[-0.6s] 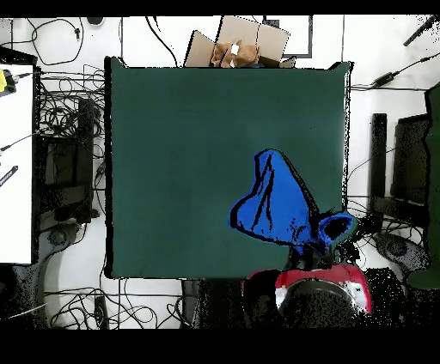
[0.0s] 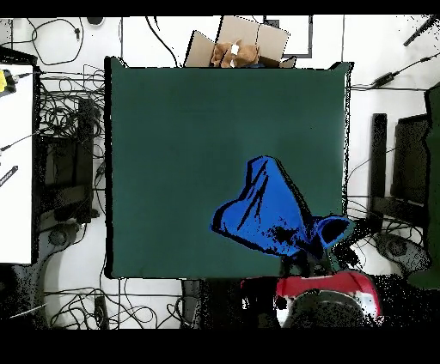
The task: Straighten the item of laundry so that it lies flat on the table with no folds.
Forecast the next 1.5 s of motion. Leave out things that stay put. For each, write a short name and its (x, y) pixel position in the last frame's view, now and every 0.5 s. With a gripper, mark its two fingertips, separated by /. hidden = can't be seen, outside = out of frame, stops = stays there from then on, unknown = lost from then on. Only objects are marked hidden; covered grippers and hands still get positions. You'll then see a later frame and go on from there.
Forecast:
blue cloth: (272, 213) (299, 193) (307, 182) (307, 174)
gripper: (313, 250)/(313, 250) (338, 232)/(338, 232) (336, 215)/(336, 215) (357, 198)/(357, 198)

